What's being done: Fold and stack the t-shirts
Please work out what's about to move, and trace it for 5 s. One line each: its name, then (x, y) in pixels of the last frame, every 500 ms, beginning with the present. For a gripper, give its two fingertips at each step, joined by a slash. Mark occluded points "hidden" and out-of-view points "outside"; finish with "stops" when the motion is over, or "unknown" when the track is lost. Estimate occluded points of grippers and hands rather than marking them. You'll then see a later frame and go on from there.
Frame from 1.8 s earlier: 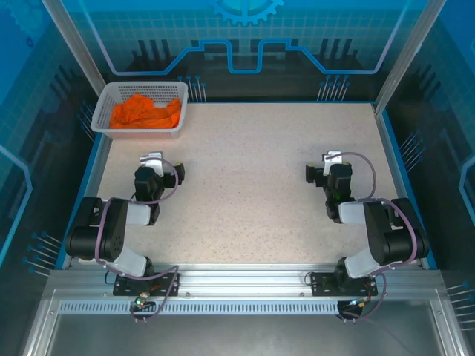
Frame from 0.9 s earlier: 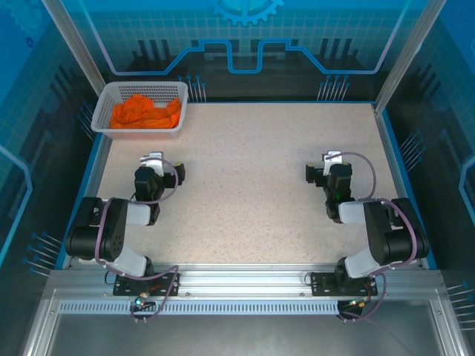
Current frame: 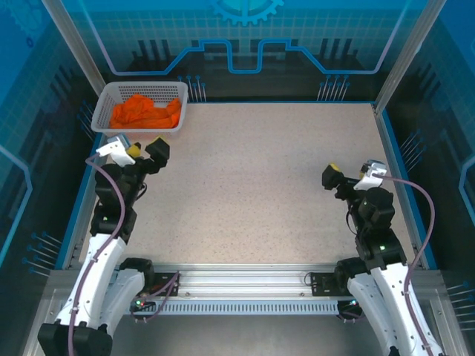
orange t-shirt: (145, 114) (145, 114) (145, 114) (146, 115) (147, 115) (173, 133) (216, 164) (241, 197) (244, 197) (242, 198) (270, 149)
robot's left gripper: (124, 144)/(146, 131) (134, 131)/(157, 114) (151, 113)/(168, 103) (158, 121)/(169, 110) (166, 109)/(166, 109) (142, 23)/(142, 23) (166, 26)/(183, 15) (162, 153)/(186, 142) (191, 216)/(211, 204) (207, 211)/(207, 210) (272, 85)/(272, 84)
robot's right gripper: (335, 161)/(361, 169) (264, 165)/(284, 162) (246, 188)/(263, 182) (239, 188)/(255, 182) (236, 191)/(251, 185) (236, 189)/(252, 182) (253, 184)/(272, 178) (276, 175)/(296, 178) (271, 187)/(287, 189) (282, 218)/(287, 219) (301, 168)/(301, 168)

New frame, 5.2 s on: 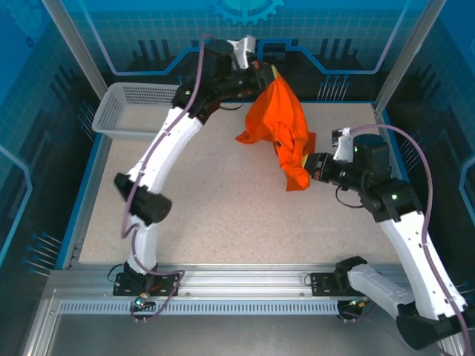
orange t-shirt: (281, 129) (241, 196) (239, 200) (243, 197) (261, 182) (265, 173) stops
robot's left gripper: (264, 63)/(265, 63) (152, 156)/(167, 140) (190, 174)/(209, 164) (217, 185)/(233, 178) (239, 149)/(254, 143) (216, 126)/(232, 118) (210, 169)/(225, 160) (203, 223)/(216, 216) (207, 230)/(220, 226) stops
robot's right gripper: (305, 157)/(305, 157) (211, 229)/(223, 228) (274, 177)/(290, 184) (282, 175)/(291, 179) (315, 175)/(321, 184) (318, 166)/(328, 181) (351, 194)/(361, 210) (364, 199)/(369, 211) (364, 194)/(370, 204) (362, 194)/(366, 200) (358, 192)/(363, 199)

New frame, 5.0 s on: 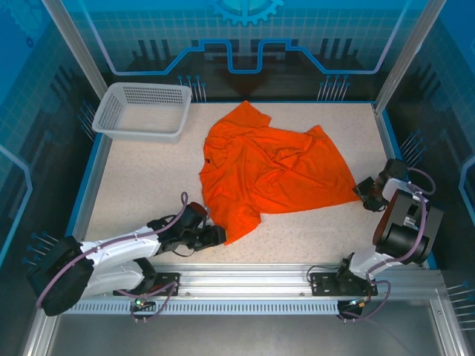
orange t-shirt: (266, 171) (266, 171) (266, 171) (266, 171) (265, 166) (262, 159) (258, 162) (272, 106) (259, 124) (260, 185) (269, 183)
robot's left gripper: (208, 232)/(220, 228) (208, 232)/(220, 228) (213, 232)/(223, 229) (223, 232)/(227, 231) (221, 206)/(221, 206) (178, 158)/(178, 158) (185, 147)/(185, 147) (216, 53)/(216, 53) (194, 99)/(194, 98) (175, 165)/(175, 165) (210, 148)/(210, 148)
robot's right gripper: (358, 192)/(363, 199) (357, 196)/(360, 200) (357, 197)/(357, 198) (353, 197)/(353, 197) (352, 186)/(352, 187) (352, 160)/(352, 161) (340, 162)/(341, 162) (357, 54)/(357, 54) (364, 111)/(364, 112) (347, 177)/(347, 178) (341, 166)/(341, 166)

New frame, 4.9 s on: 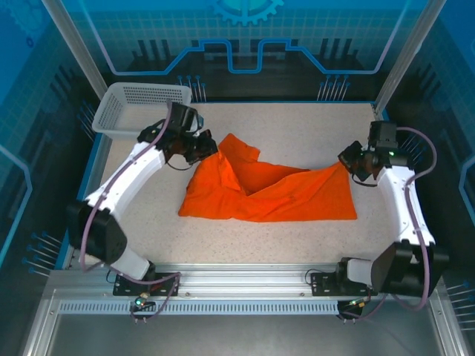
orange t-shirt: (268, 188) (273, 153) (272, 83) (264, 131) (258, 167) (258, 167) (265, 171) (266, 172) (265, 173) (263, 173) (255, 177)
robot's left gripper: (207, 145)/(207, 145) (232, 81)/(232, 81) (195, 68)/(195, 68) (173, 190)/(188, 187) (184, 158)/(197, 154) (196, 183)/(205, 180) (195, 205)/(206, 203) (189, 193)/(203, 188) (191, 170)/(201, 165) (190, 170)/(199, 166) (178, 179)/(188, 174)
robot's right gripper: (345, 159)/(345, 159) (336, 123)/(336, 123) (364, 87)/(364, 87) (342, 198)/(349, 206) (332, 180)/(344, 190) (316, 159)/(327, 165) (328, 150)/(339, 158) (327, 143)/(339, 155) (325, 171)/(340, 184) (330, 203)/(343, 217) (332, 200)/(346, 213)

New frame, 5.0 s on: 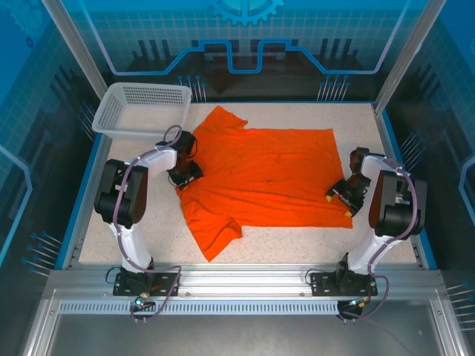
robot's left gripper: (178, 180)/(188, 174) (171, 173)/(189, 164) (192, 218)/(205, 216) (193, 234)/(205, 232) (196, 243)/(208, 242) (198, 248)/(211, 246) (203, 245)/(215, 244) (203, 246)/(213, 246) (204, 247)/(209, 248) (205, 243)/(206, 243) (207, 203)/(207, 204)
robot's right gripper: (332, 201)/(346, 213) (337, 190)/(351, 204) (350, 220)/(354, 228) (348, 221)/(351, 226) (350, 220)/(354, 228) (351, 227)/(351, 229) (350, 225)/(350, 225) (349, 223)/(349, 223) (350, 223)/(350, 223) (352, 220)/(352, 220) (352, 200)/(352, 200)

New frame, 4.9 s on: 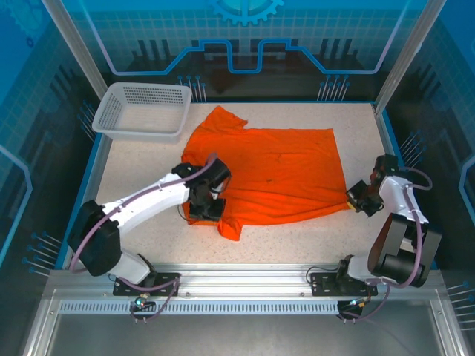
orange t-shirt: (258, 174) (259, 167) (259, 159) (259, 159) (259, 159) (259, 159) (257, 162) (255, 170) (253, 173) (250, 174) (246, 176)
robot's left gripper: (208, 210)/(208, 210) (205, 166)/(205, 166) (197, 149)/(209, 148) (178, 176)/(194, 170) (186, 194)/(198, 184) (182, 191)/(193, 182) (168, 188)/(179, 179) (157, 195)/(170, 184) (180, 171)/(187, 166) (203, 188)/(208, 186) (196, 202)/(202, 199)
robot's right gripper: (352, 205)/(352, 205) (349, 184)/(349, 184) (345, 171)/(352, 179) (336, 178)/(345, 187) (324, 186)/(332, 194) (323, 188)/(332, 196) (327, 189)/(337, 199) (326, 196)/(342, 212) (317, 183)/(327, 192) (268, 189)/(271, 191) (259, 202)/(263, 203)

